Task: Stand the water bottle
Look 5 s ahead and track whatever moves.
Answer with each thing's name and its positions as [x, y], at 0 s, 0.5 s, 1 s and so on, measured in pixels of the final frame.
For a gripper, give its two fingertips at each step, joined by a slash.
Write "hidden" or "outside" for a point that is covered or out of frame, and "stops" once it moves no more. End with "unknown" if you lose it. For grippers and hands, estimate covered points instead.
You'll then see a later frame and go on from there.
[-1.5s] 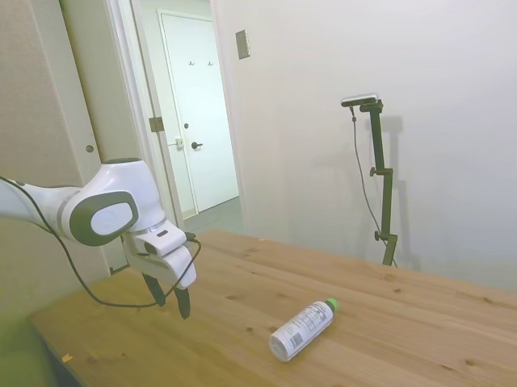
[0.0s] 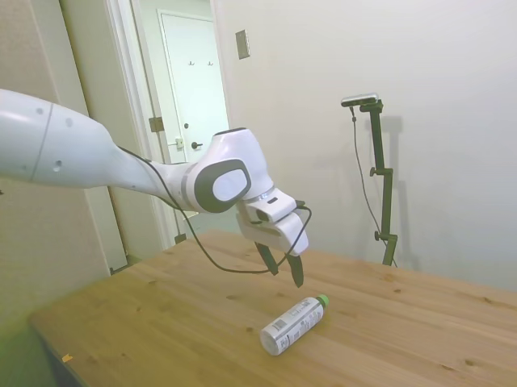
white water bottle with green cap: [294, 325] [294, 325] [294, 325] [294, 325] [295, 325] [294, 320] [288, 302] [263, 267] [288, 263] [304, 241] [320, 231]
gripper: [299, 281]/[278, 271] [321, 289]/[300, 279] [329, 302]/[309, 292] [334, 308]/[314, 298] [332, 306]/[315, 298] [329, 307]/[321, 303] [322, 289]/[317, 286] [296, 244]/[293, 241] [314, 237]/[313, 234] [319, 215]/[320, 212] [322, 192]/[323, 190]

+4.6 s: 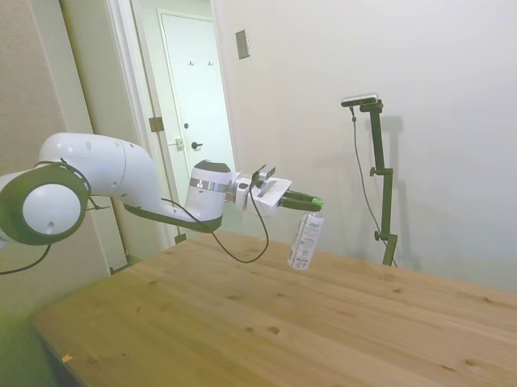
white water bottle with green cap: [307, 237] [323, 229] [327, 233] [325, 241] [325, 246] [326, 249] stops
gripper: [317, 208]/[318, 205] [324, 194]/[325, 191] [326, 204]/[327, 201] [324, 212]/[325, 209] [324, 216]/[325, 213] [324, 218]/[326, 213] [323, 221]/[328, 211] [321, 222]/[326, 212] [306, 209]/[311, 200] [291, 193]/[290, 187] [247, 226]/[242, 219]

